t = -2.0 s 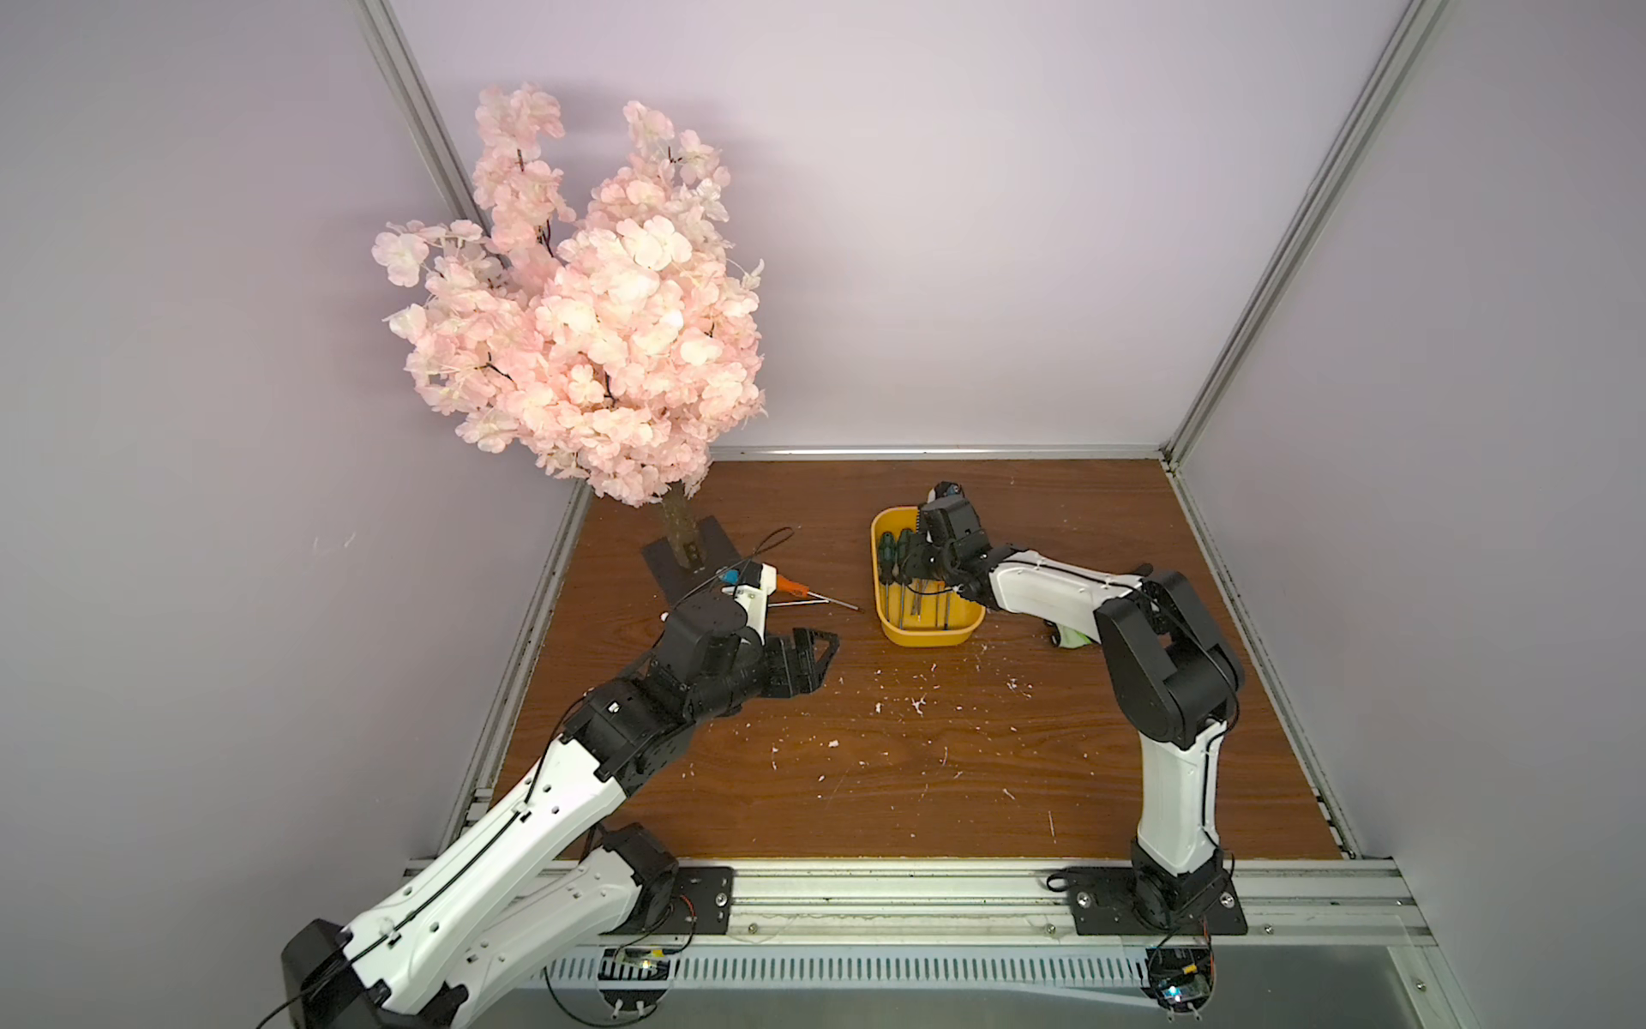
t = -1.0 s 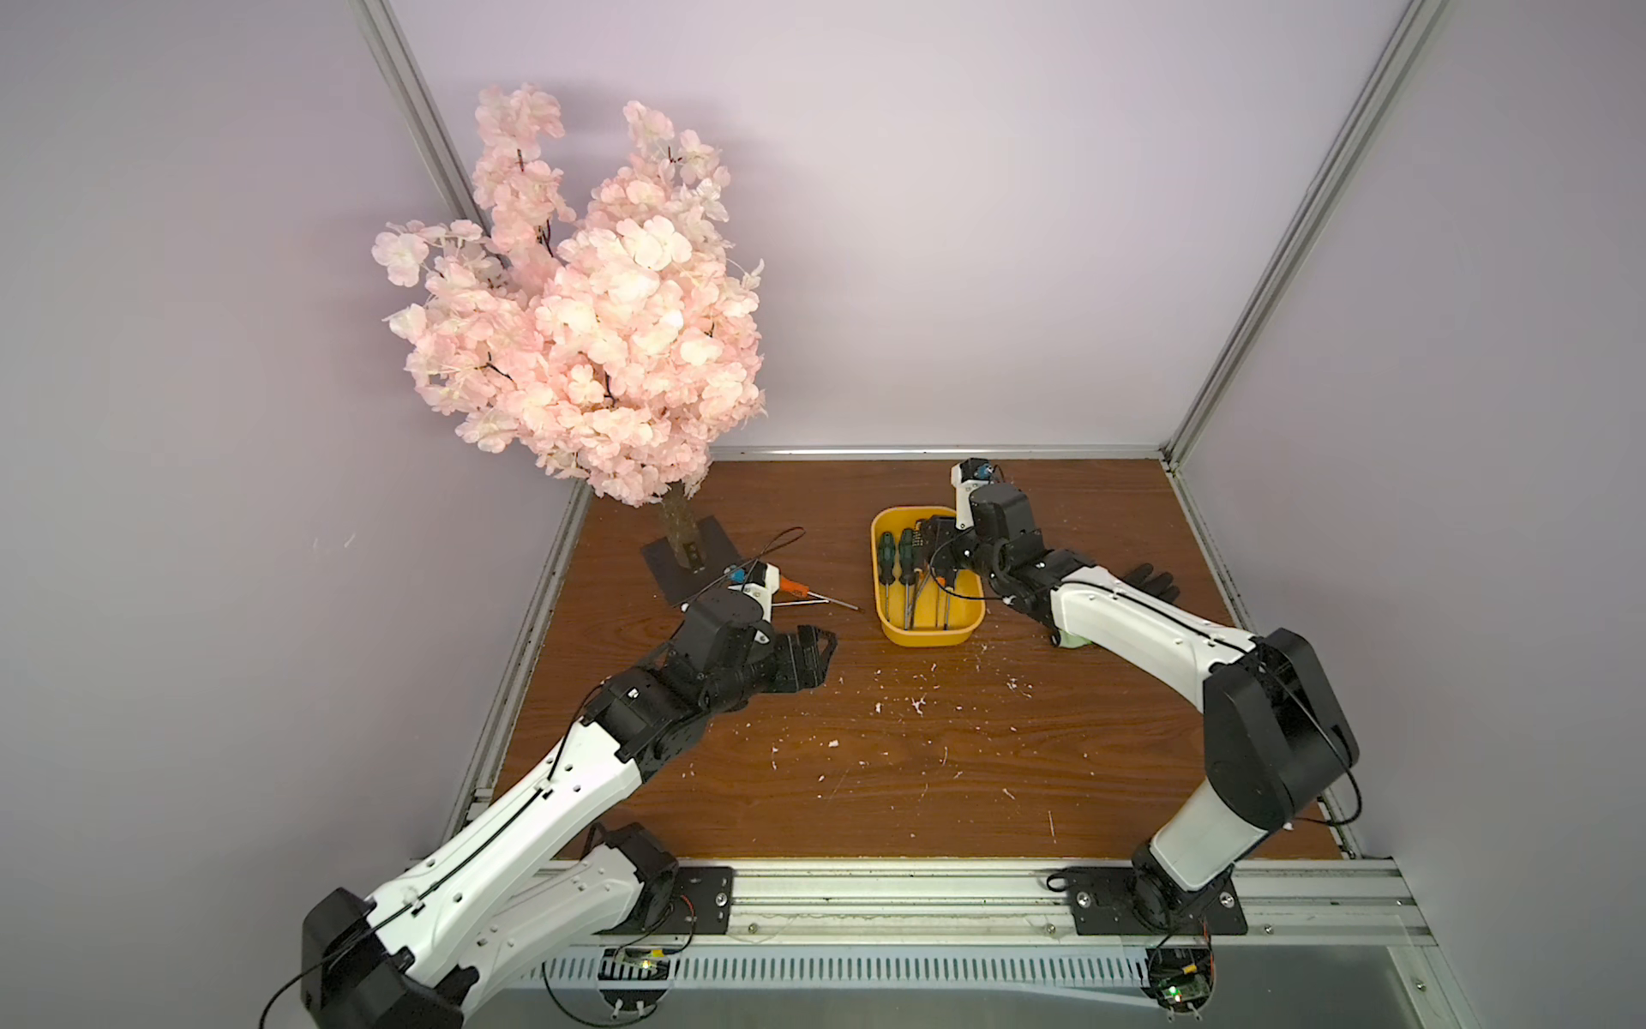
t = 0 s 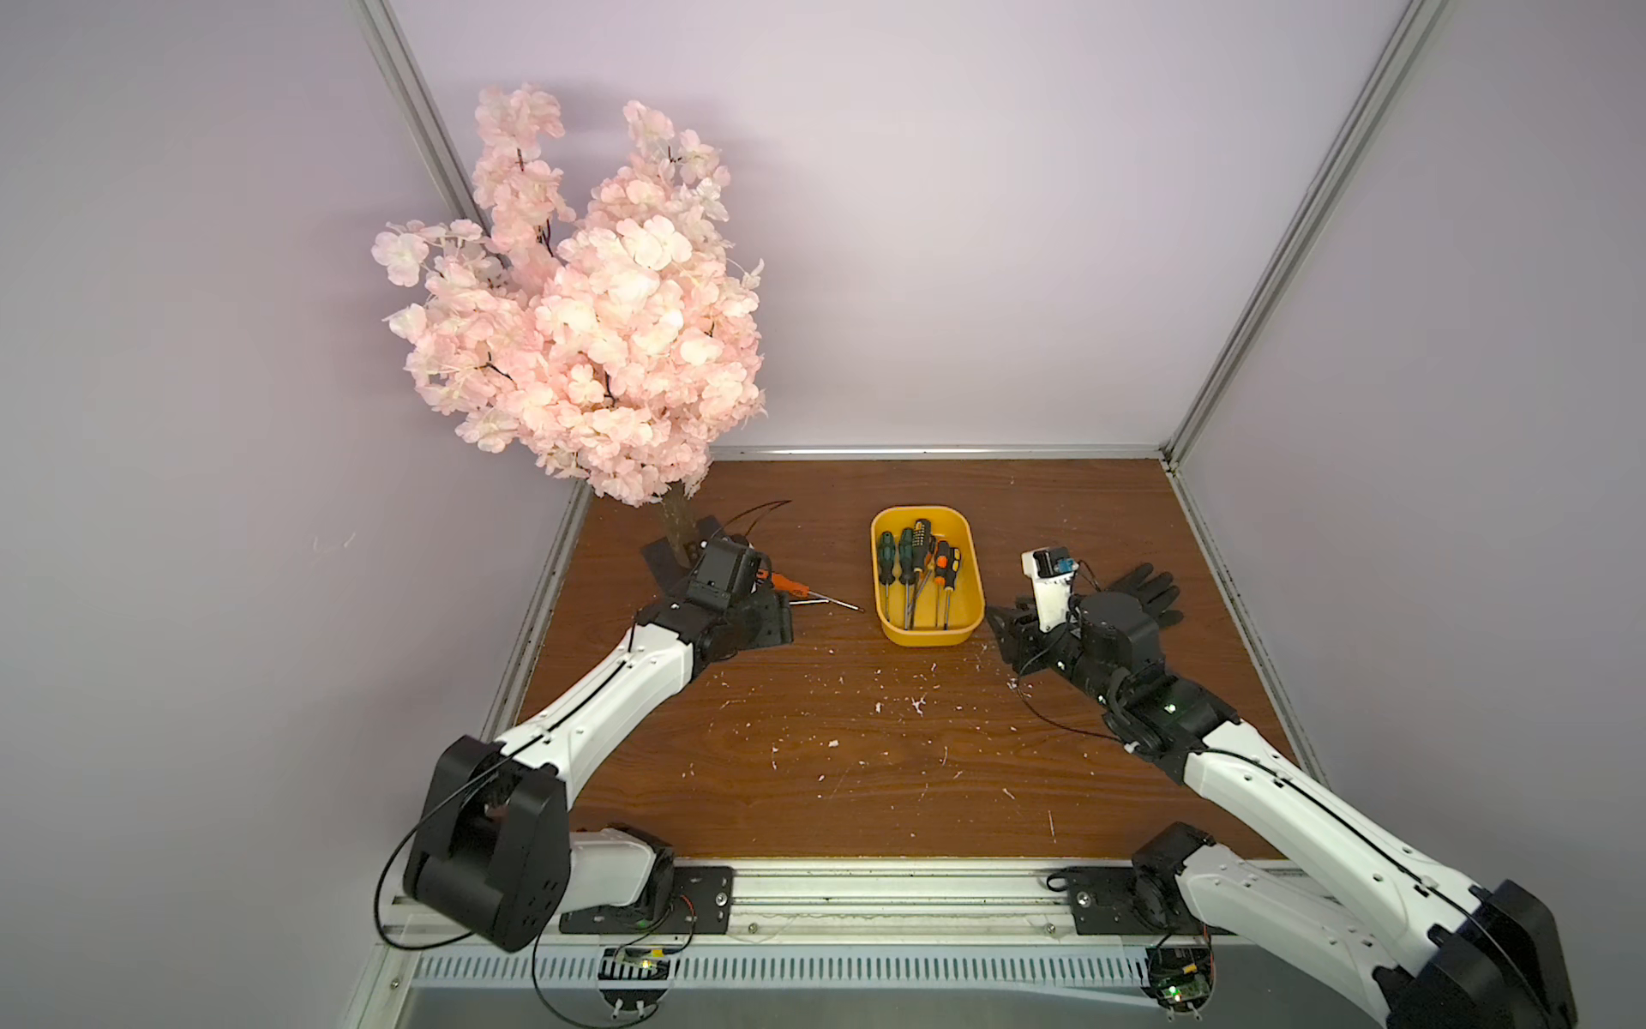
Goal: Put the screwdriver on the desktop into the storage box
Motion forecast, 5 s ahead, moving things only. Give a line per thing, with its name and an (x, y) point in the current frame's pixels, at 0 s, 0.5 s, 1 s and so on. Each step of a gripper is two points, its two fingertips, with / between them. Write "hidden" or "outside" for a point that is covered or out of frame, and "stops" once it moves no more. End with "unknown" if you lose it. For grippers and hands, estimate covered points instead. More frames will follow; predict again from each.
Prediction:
black and yellow screwdriver: (772, 605) (772, 605) (772, 605) (771, 606) (770, 608) (772, 612) (786, 619) (804, 615) (853, 605) (909, 613) (946, 628)
robot's left gripper: (746, 625)/(790, 617) (728, 602)/(771, 602) (713, 602)/(758, 605) (726, 596)/(768, 601) (733, 616)/(769, 619) (753, 631)/(783, 637) (766, 651)/(784, 656) (789, 649)/(800, 653) (829, 649)/(840, 652) (884, 655)/(895, 659) (916, 670)/(926, 674)
robot's right gripper: (987, 608)/(1015, 600) (1003, 622)/(1032, 613) (1003, 624)/(1032, 614) (1008, 627)/(1037, 617) (1006, 627)/(1035, 618) (1006, 624)/(1035, 615) (1007, 623)/(1037, 615) (1002, 621)/(1031, 612) (965, 632)/(989, 608) (936, 664)/(950, 624) (936, 661)/(943, 622)

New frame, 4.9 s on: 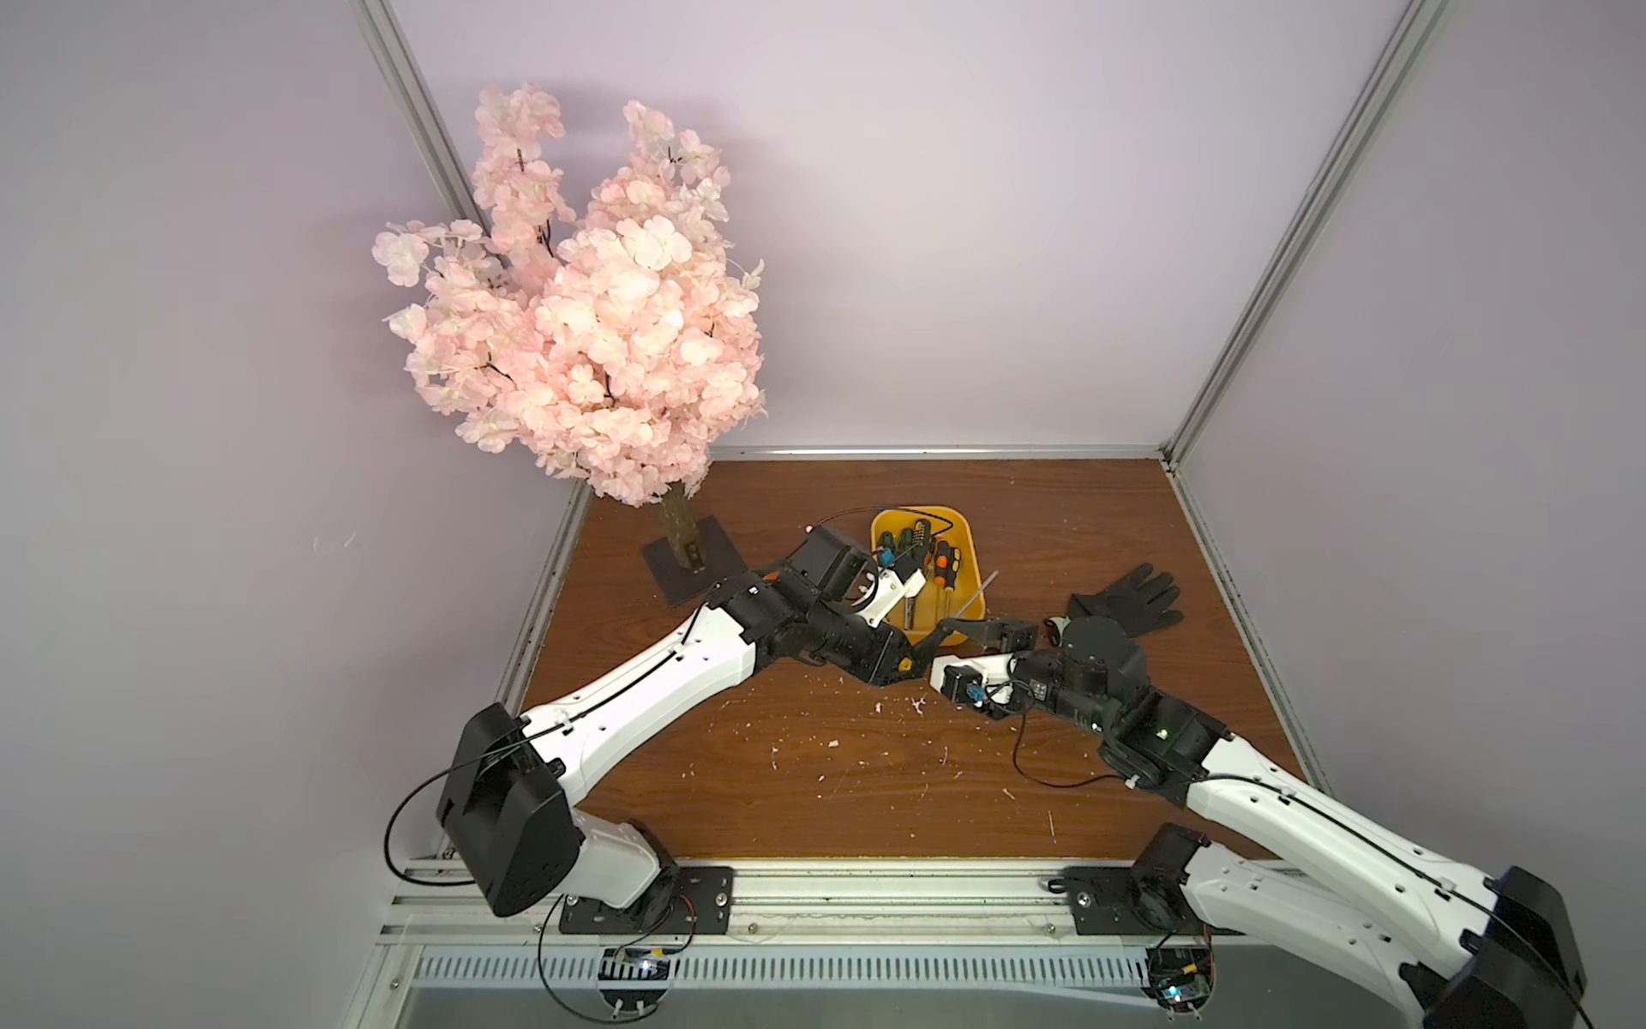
black and yellow screwdriver: (944, 625) (952, 638) (956, 645) (955, 637) (943, 602) (928, 559) (928, 552) (929, 563) stops
robot's left gripper: (913, 668)/(923, 672) (921, 675)/(930, 679) (917, 670)/(929, 676) (847, 606)/(887, 619) (812, 624)/(855, 633) (804, 642)/(847, 649) (804, 642)/(847, 649) (804, 641)/(848, 647) (807, 638)/(851, 644) (813, 636)/(859, 641) (817, 630)/(864, 636)
robot's right gripper: (937, 662)/(945, 622) (934, 664)/(936, 635) (934, 663)/(934, 647) (927, 642)/(929, 626) (906, 570)/(916, 557) (910, 526)/(922, 522) (925, 533)/(937, 533) (928, 535)/(945, 537) (926, 524)/(950, 526) (944, 539)/(970, 538) (979, 579)/(1006, 574)

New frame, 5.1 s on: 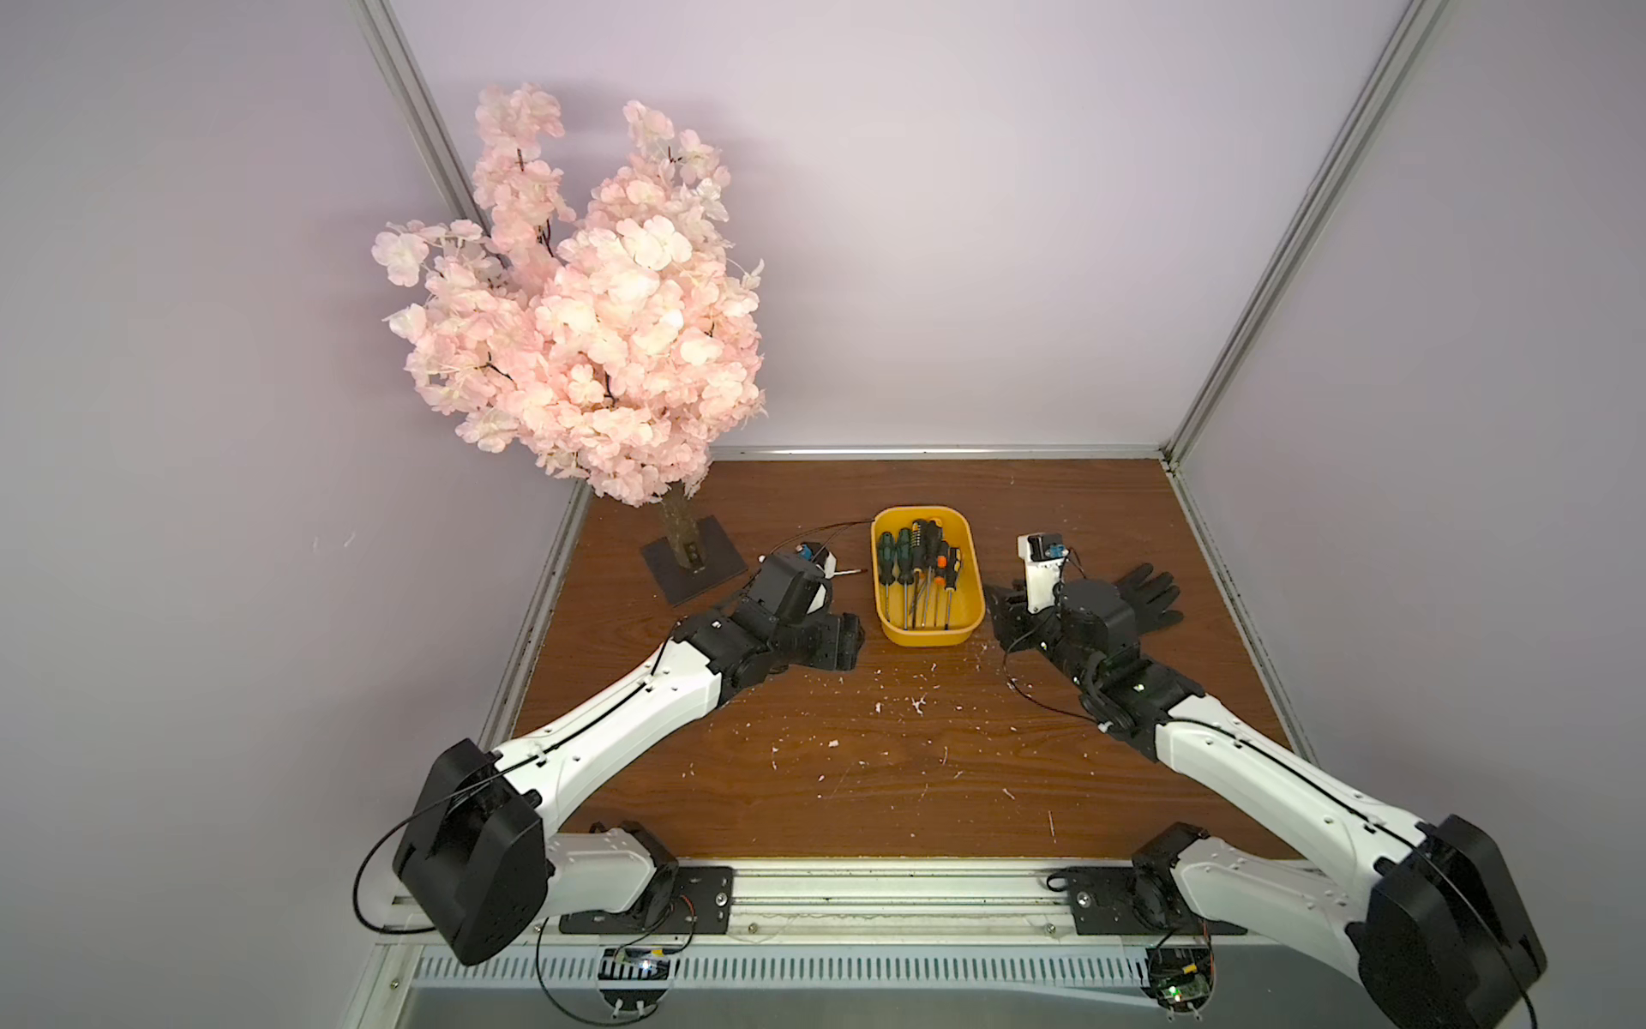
orange-handled screwdriver: (800, 576) (800, 576) (800, 576) (800, 576) (799, 575) (796, 570) (796, 566) (801, 564) (817, 566) (862, 593) (888, 614)
robot's left gripper: (815, 630)/(862, 635) (798, 608)/(843, 611) (770, 575)/(813, 577) (763, 560)/(805, 563) (764, 575)/(806, 578) (767, 590)/(807, 595) (782, 594)/(810, 600) (791, 597)/(805, 600) (801, 597)/(815, 600) (841, 624)/(854, 628) (866, 643)/(879, 647)
robot's right gripper: (986, 587)/(1012, 581) (1010, 623)/(1036, 617) (1024, 633)/(1051, 626) (1026, 636)/(1054, 629) (1025, 636)/(1053, 629) (1021, 635)/(1049, 628) (1022, 635)/(1050, 628) (1022, 635)/(1050, 628) (1007, 633)/(1034, 622) (962, 628)/(987, 600) (928, 654)/(942, 612)

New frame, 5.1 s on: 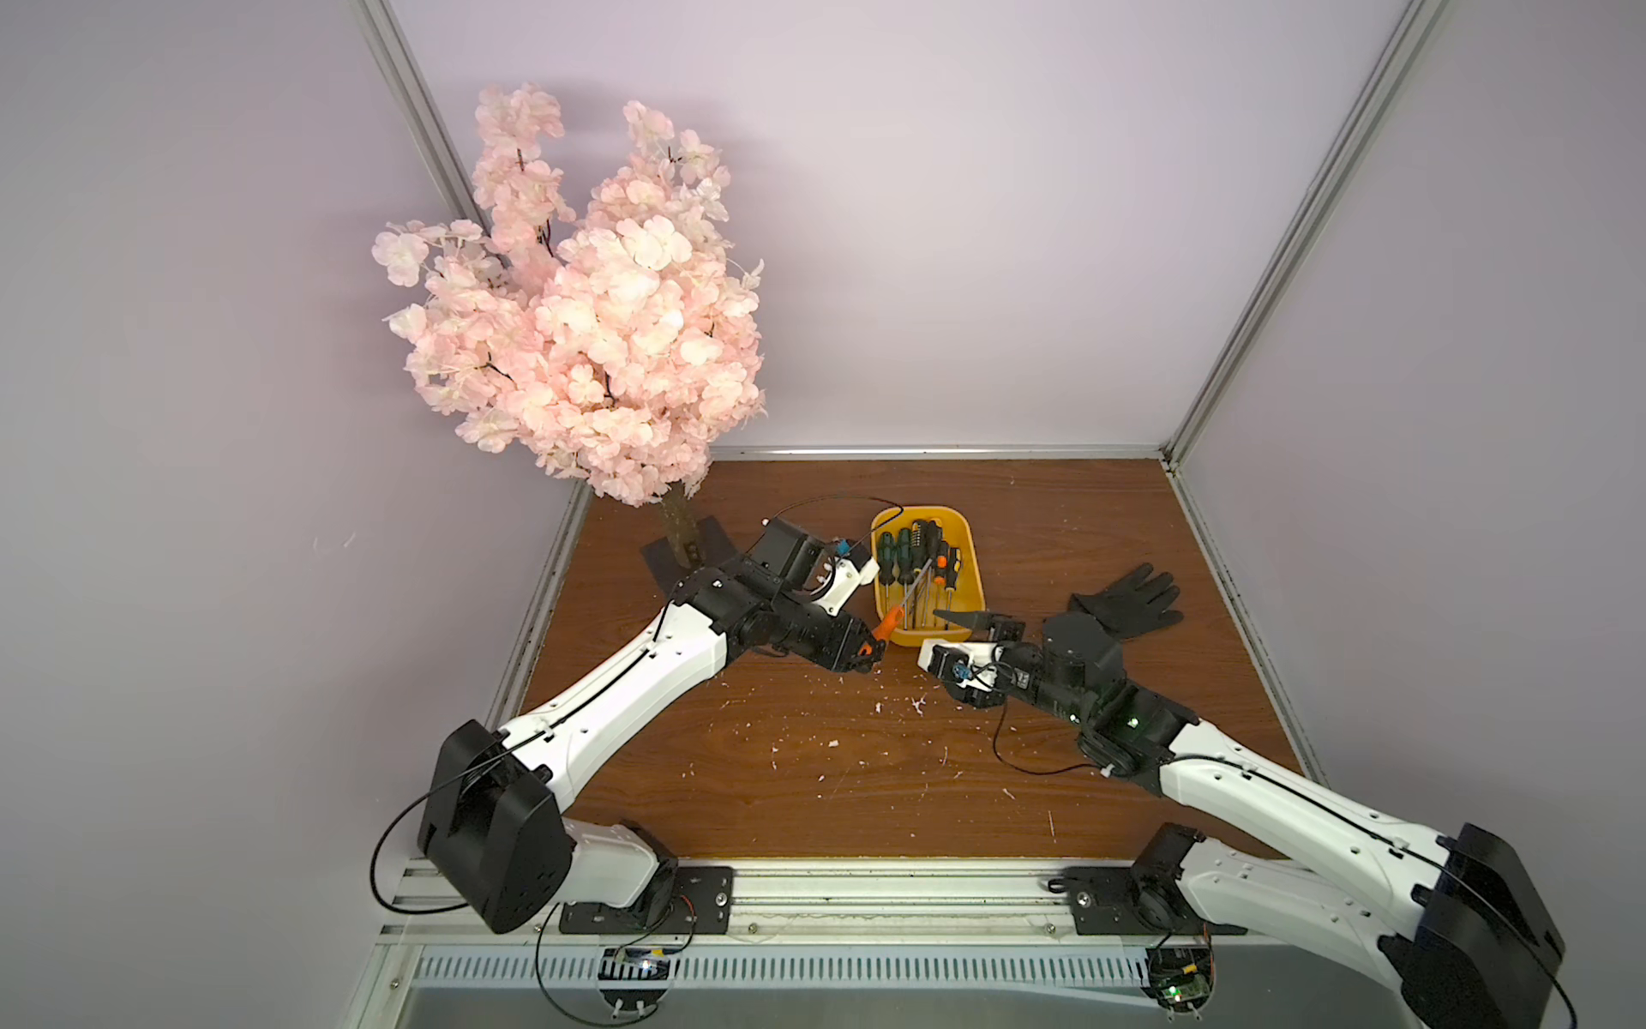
orange-handled screwdriver: (892, 617) (912, 641) (918, 645) (918, 653) (917, 649) (909, 631) (893, 565) (907, 525) (899, 531) (903, 543) (900, 561)
robot's left gripper: (869, 650)/(882, 655) (883, 668)/(895, 674) (888, 677)/(900, 684) (884, 675)/(895, 681) (854, 619)/(886, 635) (795, 588)/(841, 603) (779, 623)/(825, 632) (786, 634)/(830, 640) stops
robot's right gripper: (924, 656)/(937, 614) (915, 659)/(918, 616) (908, 668)/(907, 630) (906, 657)/(905, 640) (906, 645)/(907, 628) (903, 628)/(908, 612) (893, 560)/(903, 548) (901, 534)/(914, 530) (889, 533)/(901, 533) (891, 541)/(902, 543) (871, 534)/(919, 542)

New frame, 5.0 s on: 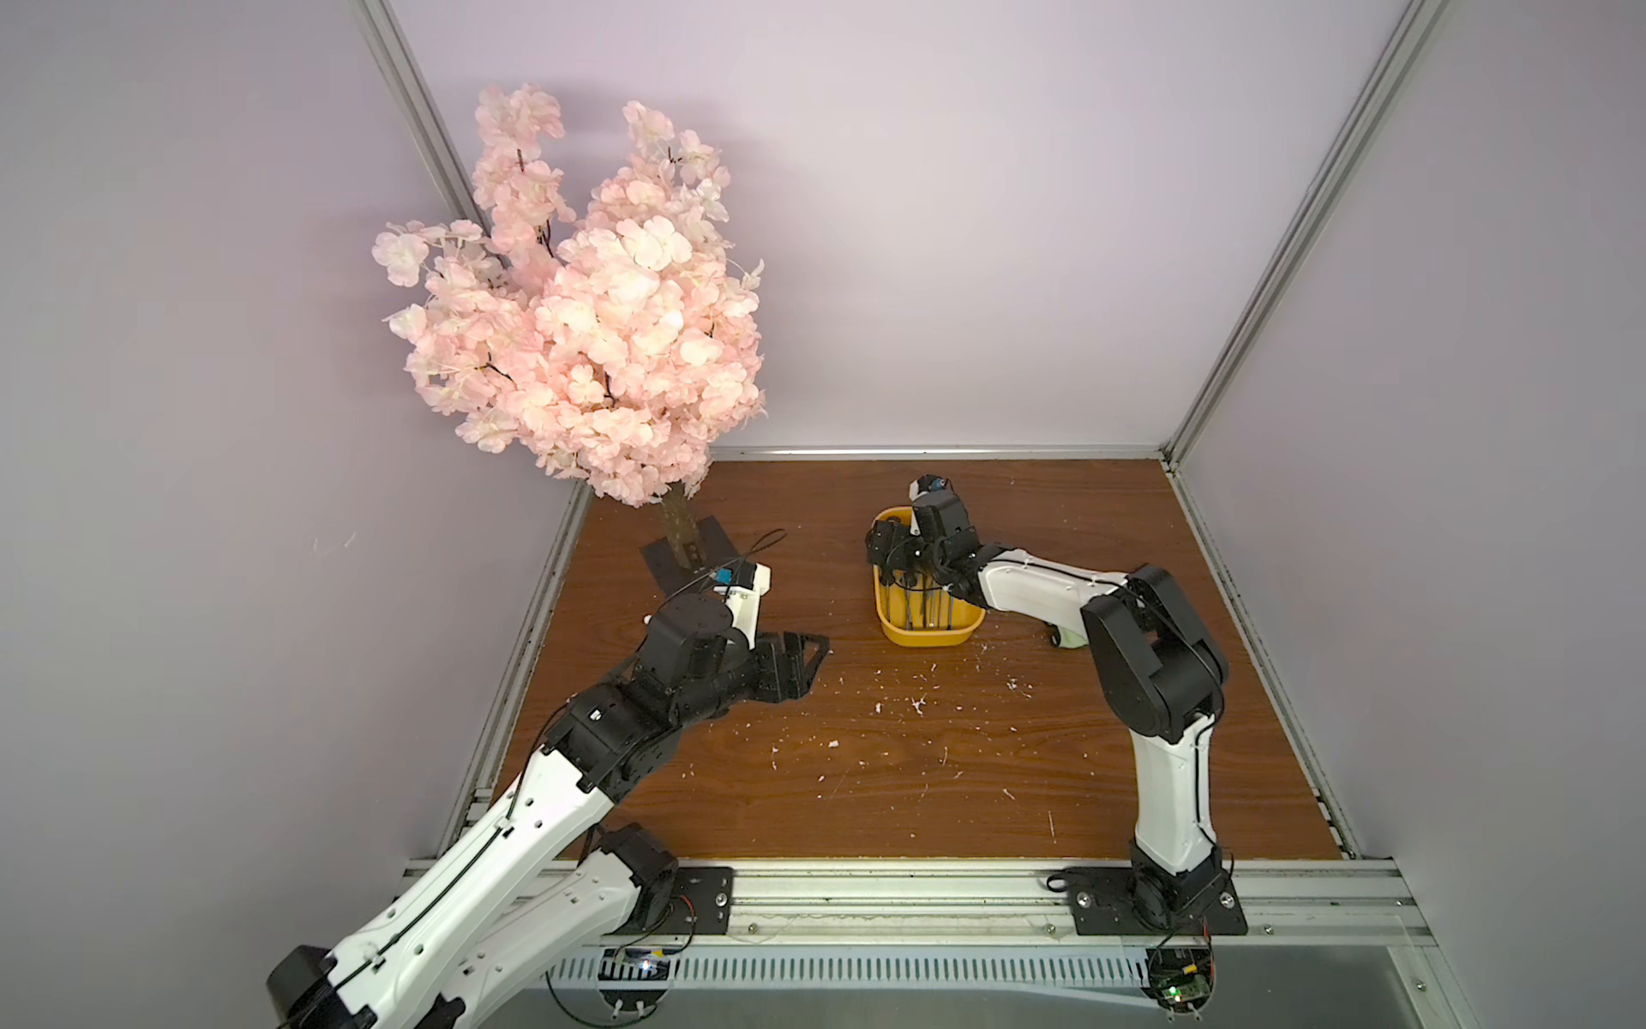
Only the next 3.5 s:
robot's left gripper: (783, 641)/(827, 643) (783, 627)/(841, 626) (724, 587)/(787, 577) (624, 605)/(687, 583) (617, 615)/(679, 596) (621, 606)/(683, 589) stops
robot's right gripper: (871, 534)/(919, 542) (902, 521)/(955, 523) (996, 531)/(1056, 532) (1083, 557)/(1150, 568) (1112, 601)/(1180, 617) (1089, 610)/(1154, 619) (1076, 595)/(1140, 598) (1082, 594)/(1146, 601)

